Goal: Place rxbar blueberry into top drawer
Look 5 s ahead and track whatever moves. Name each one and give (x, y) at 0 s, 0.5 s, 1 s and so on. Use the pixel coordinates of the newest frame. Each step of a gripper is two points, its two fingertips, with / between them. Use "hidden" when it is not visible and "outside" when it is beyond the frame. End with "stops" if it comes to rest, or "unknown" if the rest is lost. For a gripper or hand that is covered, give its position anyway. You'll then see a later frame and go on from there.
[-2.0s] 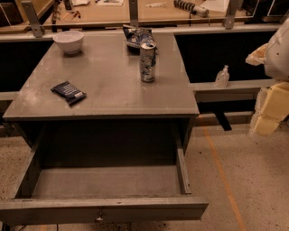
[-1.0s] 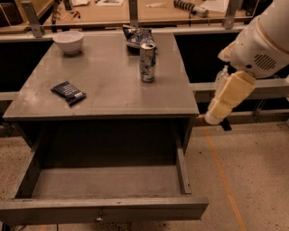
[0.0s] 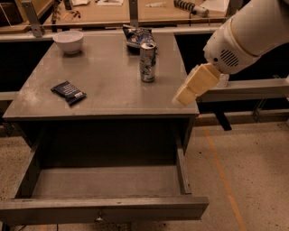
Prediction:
robot gripper: (177, 104)/(176, 99) (154, 97)/(154, 92) (124, 93)/(126, 87) (96, 86)/(99, 81) (86, 85)/(89, 78) (79, 88)/(84, 81) (67, 96)/(73, 88) (62, 98)/(69, 89) (62, 102)/(71, 90) (61, 102)/(70, 91) (59, 100)/(67, 91)

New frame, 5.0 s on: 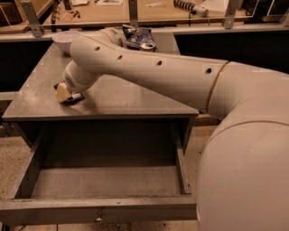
dark blue rxbar blueberry: (69, 93) (67, 91) (70, 92) (88, 92) (99, 90) (100, 98) (102, 114) (102, 136) (100, 156) (107, 162) (114, 170)
robot gripper: (59, 100)/(67, 91) (62, 98)/(66, 92) (66, 99)/(70, 93) (85, 99)/(89, 93) (98, 97)/(101, 90) (98, 105)/(101, 98) (99, 122)/(102, 115) (98, 144)/(102, 136) (97, 164)/(101, 157) (104, 171)/(107, 163) (109, 169)/(111, 161)

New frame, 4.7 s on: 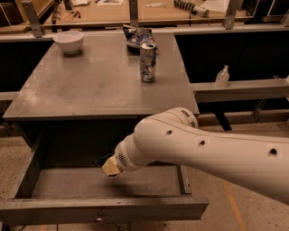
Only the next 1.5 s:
dark blue rxbar blueberry: (110, 165) (117, 173) (124, 181) (128, 186)
robot gripper: (106, 173)/(109, 166) (111, 166)/(112, 158) (117, 159)/(116, 150) (121, 154)/(118, 145)

